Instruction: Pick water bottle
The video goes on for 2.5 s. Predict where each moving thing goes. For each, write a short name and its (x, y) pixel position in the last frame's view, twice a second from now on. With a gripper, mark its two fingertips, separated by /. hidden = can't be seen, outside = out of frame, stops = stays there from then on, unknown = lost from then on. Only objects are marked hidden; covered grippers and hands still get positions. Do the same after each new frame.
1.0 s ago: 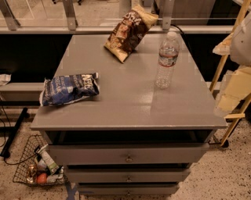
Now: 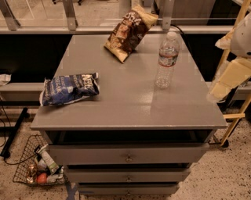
robot gripper with yellow fingers: (211, 100)/(211, 89) (199, 93)/(201, 83) (183, 85)/(186, 75) (171, 78)/(175, 68) (159, 73)/(164, 63) (154, 67)/(157, 60)

